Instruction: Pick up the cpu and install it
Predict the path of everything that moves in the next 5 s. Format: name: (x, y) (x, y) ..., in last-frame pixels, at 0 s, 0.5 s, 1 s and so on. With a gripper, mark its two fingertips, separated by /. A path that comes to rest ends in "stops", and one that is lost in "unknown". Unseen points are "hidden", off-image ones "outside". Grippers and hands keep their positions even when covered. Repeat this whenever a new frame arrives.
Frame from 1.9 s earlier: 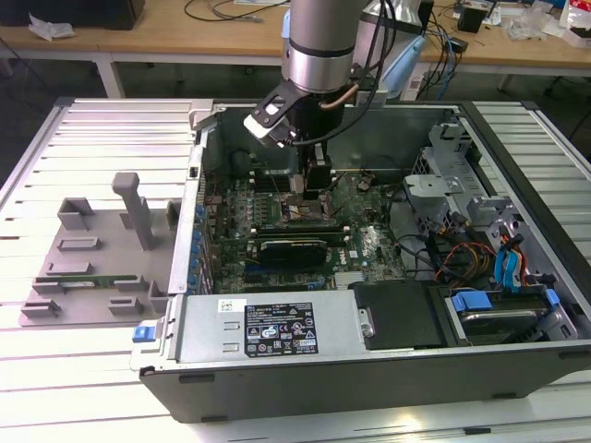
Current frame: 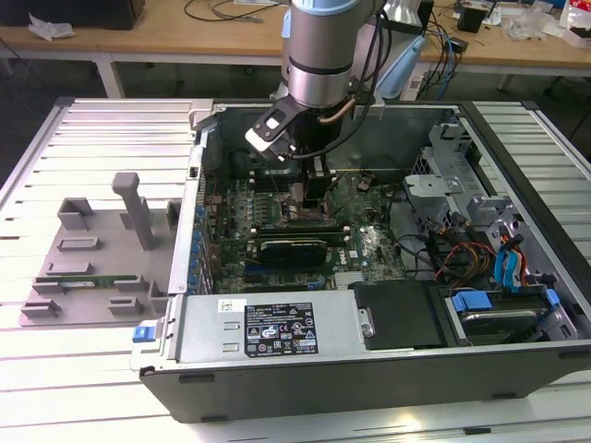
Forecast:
square silver CPU: (306, 192) (306, 193) (306, 196) (305, 200) (305, 204) stops
gripper: (309, 205)/(304, 186) (309, 207)/(304, 188) (308, 208)/(304, 189) (308, 212)/(303, 193) (307, 217)/(303, 198) stops

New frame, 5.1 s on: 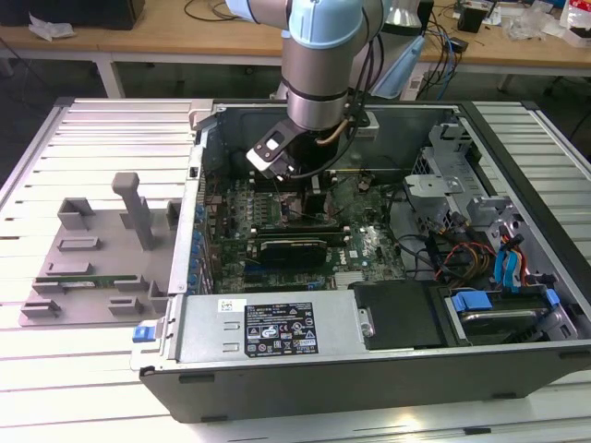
gripper: (307, 219)/(303, 200) (307, 218)/(303, 200) (307, 218)/(302, 199) (306, 217)/(301, 199) (306, 217)/(301, 199) (306, 218)/(301, 199) (307, 215)/(301, 194) (301, 207)/(299, 202) (300, 207)/(300, 207) (307, 207)/(307, 206) (308, 197)/(308, 197)

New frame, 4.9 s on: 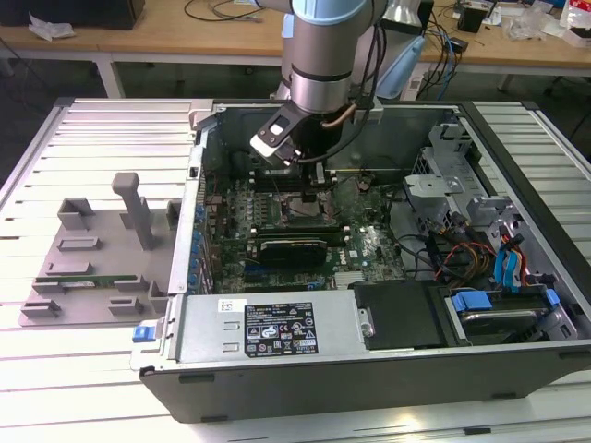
gripper: (308, 199)/(308, 199) (308, 194)/(308, 194) (309, 193)/(308, 192) (309, 191)/(309, 191) (309, 189)/(309, 188) (310, 184)/(310, 184) (311, 180)/(311, 180) (312, 174)/(312, 174) (313, 169)/(313, 169) stops

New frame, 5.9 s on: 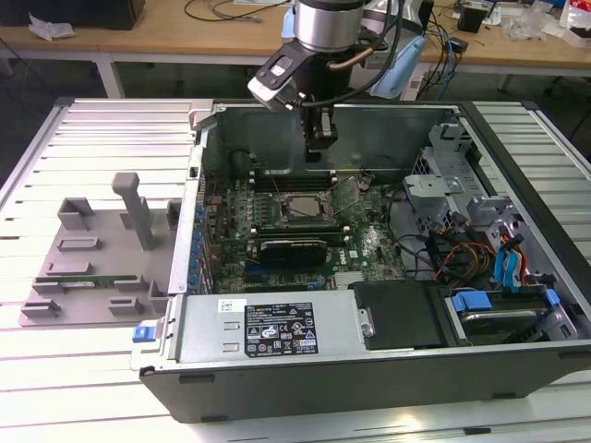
gripper: (312, 162)/(312, 162) (314, 160)/(314, 160) (319, 161)/(319, 160) (322, 161)/(322, 160) (327, 161)/(327, 161) (333, 161)/(333, 161) (347, 162)/(347, 162) (353, 165)/(353, 165) (357, 168)/(357, 168) (361, 171)/(361, 171) (363, 174)/(362, 174)

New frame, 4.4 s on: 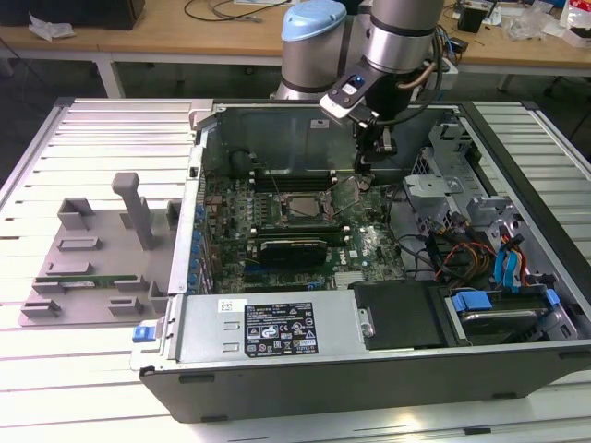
metal CPU socket retention frame: (344, 195) (344, 195) (344, 195) (344, 195) (343, 194) (343, 193) (337, 192) (332, 191) (327, 190) (324, 191) (320, 192)
gripper: (360, 170)/(360, 170) (362, 173)/(362, 173) (363, 178)/(362, 178) (365, 183)/(365, 183) (366, 181)/(366, 181) (364, 185)/(364, 185) (351, 186)/(351, 186) (341, 186)/(341, 186) (337, 187)/(337, 186) (334, 187)/(334, 187) (331, 187)/(331, 187)

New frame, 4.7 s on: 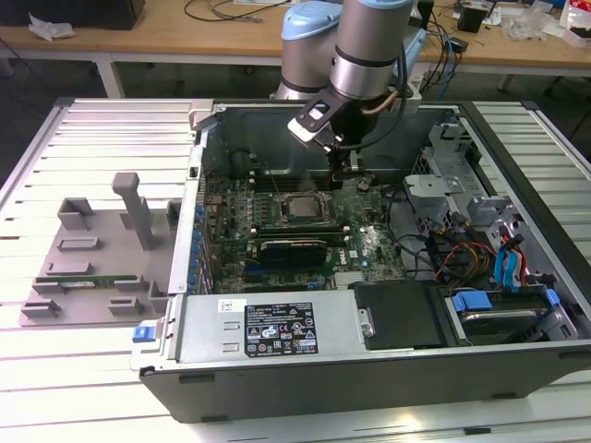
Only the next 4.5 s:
metal CPU socket retention frame: (322, 191) (319, 193) (316, 195) (312, 197) (309, 199) (306, 203) stops
gripper: (333, 187)/(333, 187) (329, 188)/(329, 187) (327, 188)/(327, 188) (324, 189)/(324, 189) (317, 194)/(317, 193) (303, 197)/(303, 197) (293, 201)/(293, 201) (291, 203)/(291, 203) (294, 203)/(294, 203) (297, 202)/(297, 202)

